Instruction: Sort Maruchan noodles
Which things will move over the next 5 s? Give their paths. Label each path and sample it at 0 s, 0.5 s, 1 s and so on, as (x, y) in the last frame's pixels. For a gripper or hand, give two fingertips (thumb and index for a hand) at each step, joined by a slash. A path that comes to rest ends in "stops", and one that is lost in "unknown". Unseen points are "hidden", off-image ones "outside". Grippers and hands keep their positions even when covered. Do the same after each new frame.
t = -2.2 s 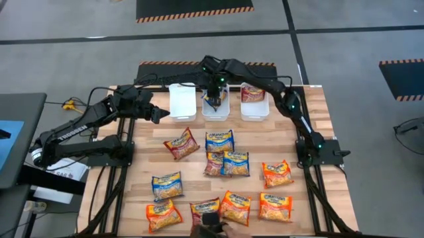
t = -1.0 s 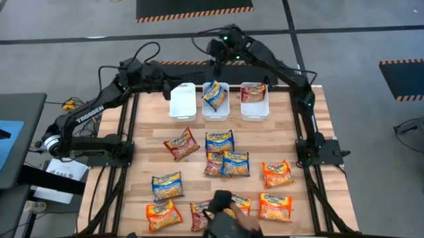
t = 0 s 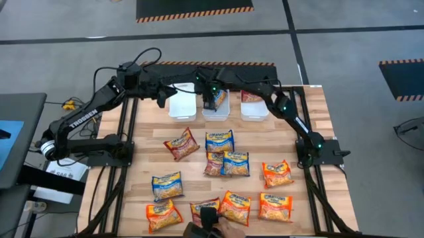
blue noodle packet: (215, 97) (215, 97) (215, 99) (215, 99) (215, 100) (214, 98) (215, 94) (216, 89) stops
hand on the right: (213, 227)/(221, 219) (213, 226)/(221, 218) (215, 225)/(222, 218) (216, 232)/(224, 225) (218, 237)/(225, 231) outside outside (223, 233)/(231, 226) (223, 231)/(231, 223) (223, 228)/(232, 220) (225, 227)/(234, 219)
robot's right gripper: (205, 99)/(206, 91) (203, 98)/(204, 90) (206, 100)/(207, 93) (207, 97)/(207, 97) (208, 97)/(208, 97) (208, 93)/(208, 93) (210, 87)/(210, 87) (214, 79)/(214, 79) (215, 77)/(215, 77) (216, 79)/(217, 78) (214, 81)/(216, 79)

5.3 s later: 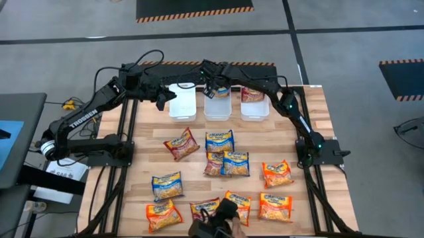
hand on the right: (225, 225)/(235, 218) (225, 225)/(235, 218) (218, 229)/(227, 223) (223, 229)/(232, 222) (227, 227)/(237, 220) (223, 231)/(231, 224) (221, 230)/(229, 223) outside outside outside outside
robot's left gripper: (175, 93)/(176, 95) (175, 94)/(176, 95) (175, 94)/(176, 95) (175, 94)/(176, 95) (175, 94)/(176, 95) (175, 94)/(176, 95) (175, 94)/(176, 95) (173, 98)/(174, 99) (164, 116)/(165, 118) (165, 133)/(164, 135) (164, 140)/(164, 143)
robot's right gripper: (214, 82)/(217, 78) (213, 80)/(217, 74) (205, 92)/(208, 87) (209, 93)/(212, 88) (215, 92)/(218, 87) (211, 99)/(214, 93) (209, 97)/(212, 92) (214, 93)/(217, 88) (227, 104)/(231, 99) (229, 143)/(234, 138) (242, 160)/(249, 156)

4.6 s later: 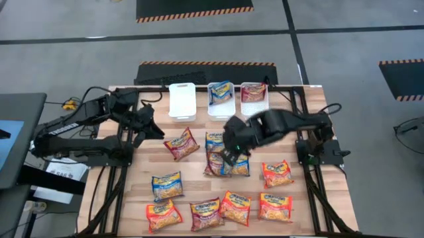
orange noodle packet: (277, 174) (277, 174) (277, 174) (277, 174) (277, 174) (279, 174) (281, 174) (270, 172) (263, 166) (254, 157) (237, 138)
robot's left gripper: (164, 135)/(164, 138) (165, 140)/(164, 143) (166, 135)/(166, 138) (166, 134)/(166, 137) (167, 133)/(167, 135) (169, 134)/(170, 137) (169, 134)/(170, 136) (170, 134)/(170, 136) (169, 139)/(169, 141) (168, 130)/(173, 134) (185, 121)/(189, 124)
robot's right gripper: (229, 147)/(235, 142) (251, 161)/(258, 158) (278, 163)/(286, 162) (282, 166)/(293, 166) (278, 169)/(287, 169) (278, 171)/(286, 171) (281, 172)/(282, 172) (274, 164)/(274, 164) (267, 157)/(267, 157) (259, 149)/(259, 149) (240, 127)/(240, 127)

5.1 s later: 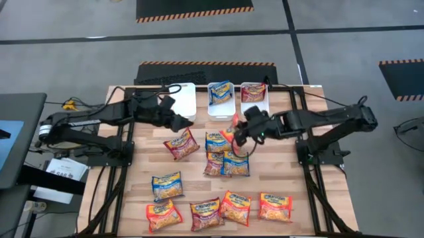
orange noodle packet: (233, 134) (228, 119) (227, 114) (228, 112) (228, 111) (228, 111) (219, 104) (203, 93) (187, 82) (179, 74) (174, 70)
robot's left gripper: (189, 120)/(194, 123) (207, 119)/(211, 122) (220, 114)/(224, 116) (221, 113)/(226, 115) (225, 106)/(228, 108) (226, 109)/(228, 111) (227, 110)/(227, 110) (212, 103)/(212, 103) (183, 82)/(183, 82) (172, 72)/(172, 73) (168, 66)/(168, 66)
robot's right gripper: (236, 123)/(237, 123) (232, 108)/(232, 108) (232, 102)/(232, 102) (232, 102)/(232, 102) (230, 101)/(230, 101) (228, 101)/(228, 101) (227, 102)/(230, 99) (234, 95)/(239, 90) (237, 92)/(243, 86) (237, 90)/(243, 85) (239, 86)/(245, 82)

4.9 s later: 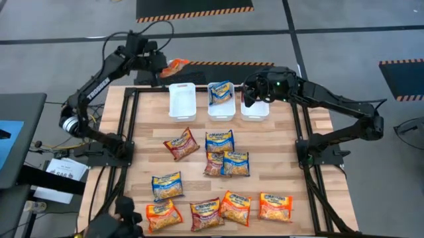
orange noodle packet: (174, 68) (177, 77) (180, 82) (183, 86) (184, 89) stops
robot's left gripper: (168, 66)/(168, 66) (172, 76)/(172, 76) (178, 83)/(178, 83) (179, 85)/(179, 85) (183, 87)/(183, 87) (180, 84)/(180, 87) (177, 72)/(178, 76) (185, 83)/(186, 85) (190, 111)/(189, 113) (177, 121)/(176, 124) (161, 138)/(162, 142)
robot's right gripper: (239, 87)/(245, 82) (239, 86)/(245, 82) (239, 87)/(245, 83) (239, 88)/(245, 83) (239, 88)/(245, 84) (239, 88)/(245, 84) (239, 88)/(245, 83) (238, 87)/(244, 82) (233, 99)/(238, 93) (234, 120)/(237, 112) (233, 140)/(235, 132)

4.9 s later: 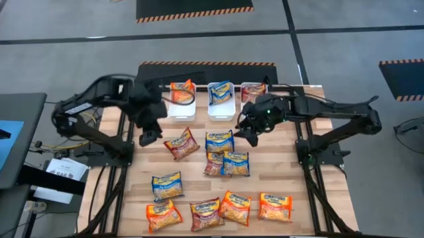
blue noodle packet: (167, 186) (167, 186) (167, 186) (167, 186) (167, 186) (167, 187) (167, 187) (169, 188) (175, 191) stops
robot's left gripper: (162, 133)/(162, 137) (167, 159)/(167, 163) (160, 173)/(160, 177) (148, 179)/(149, 182) (146, 181)/(149, 184) (148, 183)/(151, 185) (149, 184)/(153, 186) (155, 188)/(158, 190) (163, 190)/(167, 191) stops
robot's right gripper: (233, 135)/(235, 128) (230, 148)/(232, 142) (225, 159)/(227, 152) (197, 171)/(200, 165) (184, 176)/(189, 171) (174, 183)/(180, 181) (174, 185)/(181, 183) (179, 182)/(186, 181) (183, 181)/(190, 180) (183, 183)/(190, 182) (180, 185)/(187, 184)

